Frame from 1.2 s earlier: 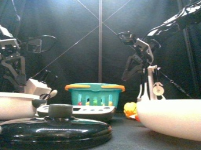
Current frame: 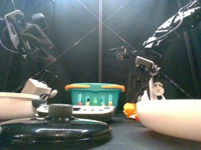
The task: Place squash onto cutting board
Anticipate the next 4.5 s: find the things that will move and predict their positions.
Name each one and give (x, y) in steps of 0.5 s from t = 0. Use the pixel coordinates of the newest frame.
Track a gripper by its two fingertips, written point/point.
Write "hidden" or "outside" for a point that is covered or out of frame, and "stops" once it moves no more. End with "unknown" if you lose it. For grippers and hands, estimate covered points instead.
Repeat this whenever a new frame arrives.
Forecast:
yellow-orange toy squash: (131, 111) (130, 110) (130, 110) (126, 106) (116, 97) (106, 87) (89, 78) (87, 81) (90, 88) (92, 95)
left gripper: (54, 47)/(56, 60) (54, 53)/(55, 65) (52, 57)/(53, 68) (52, 58)/(53, 69) (52, 58)/(53, 69) (51, 58)/(53, 70) (51, 59)/(52, 70) (52, 60)/(54, 72) (54, 62)/(55, 74) (56, 64)/(57, 76)
right gripper: (128, 103)/(132, 102) (126, 103)/(131, 102) (127, 108)/(132, 106) (125, 110)/(129, 106) (114, 99)/(118, 96) (103, 88)/(108, 85) (87, 77)/(92, 75) (83, 80)/(92, 77) (83, 86)/(96, 83) (83, 92)/(100, 89)

